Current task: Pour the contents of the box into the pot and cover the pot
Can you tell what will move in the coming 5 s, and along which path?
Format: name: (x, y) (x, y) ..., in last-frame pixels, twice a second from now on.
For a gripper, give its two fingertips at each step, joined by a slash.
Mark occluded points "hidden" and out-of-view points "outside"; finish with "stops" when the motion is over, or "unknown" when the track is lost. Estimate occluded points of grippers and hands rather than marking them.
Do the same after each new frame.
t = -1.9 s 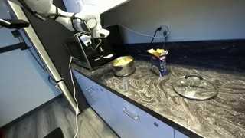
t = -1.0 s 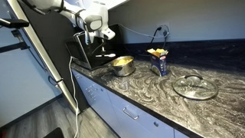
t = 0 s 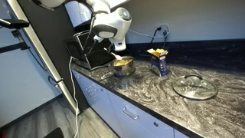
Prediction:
white plastic spoon: (114, 55) (118, 57) (121, 59) (121, 61) (119, 62) (118, 61) (119, 60) (122, 61) (122, 61) (119, 60) (118, 57)
gripper: (110, 53)/(111, 52) (114, 54)/(115, 53) (118, 56)/(119, 55) (120, 58)/(121, 57) (118, 60)/(119, 59) (116, 58)/(117, 58) (119, 58)/(120, 57) (124, 59)/(125, 58) (123, 61)/(124, 61) (117, 59)/(119, 58) (117, 54)/(118, 53)

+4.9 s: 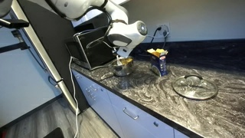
white plastic spoon: (118, 59) (119, 53) (120, 48) (128, 56) (134, 72) (140, 81) (143, 79) (146, 74) (149, 77) (150, 80) (150, 80)
gripper: (116, 55)/(118, 55) (117, 47)/(118, 47) (116, 42)/(117, 41) (123, 50)/(124, 49) (129, 67)/(130, 66) (135, 76)/(136, 76) (133, 78)/(140, 75) (131, 77)/(143, 71) (135, 81)/(145, 74) (139, 84)/(148, 75) (143, 78)/(151, 68)

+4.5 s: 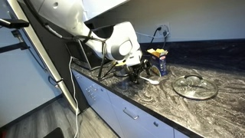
glass lid with black handle: (195, 87) (195, 87) (195, 87) (195, 87) (195, 87) (195, 87) (195, 87) (195, 87) (195, 87) (197, 88) (191, 82)
gripper: (139, 84)/(148, 75) (143, 78)/(151, 67) (144, 72)/(154, 61) (149, 71)/(158, 59) (192, 68)/(194, 53) (195, 74)/(194, 62) (195, 75)/(192, 64) (193, 80)/(190, 69) (192, 81)/(191, 74) (193, 80)/(193, 78) (189, 73)/(189, 71)

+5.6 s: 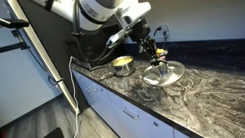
glass lid with black handle: (163, 73) (149, 71) (136, 64) (123, 56) (112, 49) (112, 49) (118, 52) (120, 54) (121, 56) (122, 59) (122, 60)
gripper: (157, 65)/(158, 63) (142, 63)/(142, 61) (136, 56)/(136, 54) (119, 46)/(119, 45) (109, 42)/(107, 42) (110, 42)/(108, 42) (117, 47)/(115, 47) (118, 48)/(117, 49) (120, 50)/(118, 50) (121, 54)/(120, 54) (120, 54)/(119, 54)

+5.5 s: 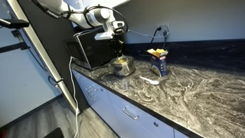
gripper: (120, 55)/(119, 55) (121, 55)/(119, 55) (121, 55)/(119, 55) (121, 53)/(119, 53) (120, 50)/(118, 50) (121, 53)/(119, 53) (121, 54)/(119, 54) (120, 54)/(119, 54) (120, 55)/(118, 55) (120, 56)/(117, 56) (122, 53)/(114, 53)

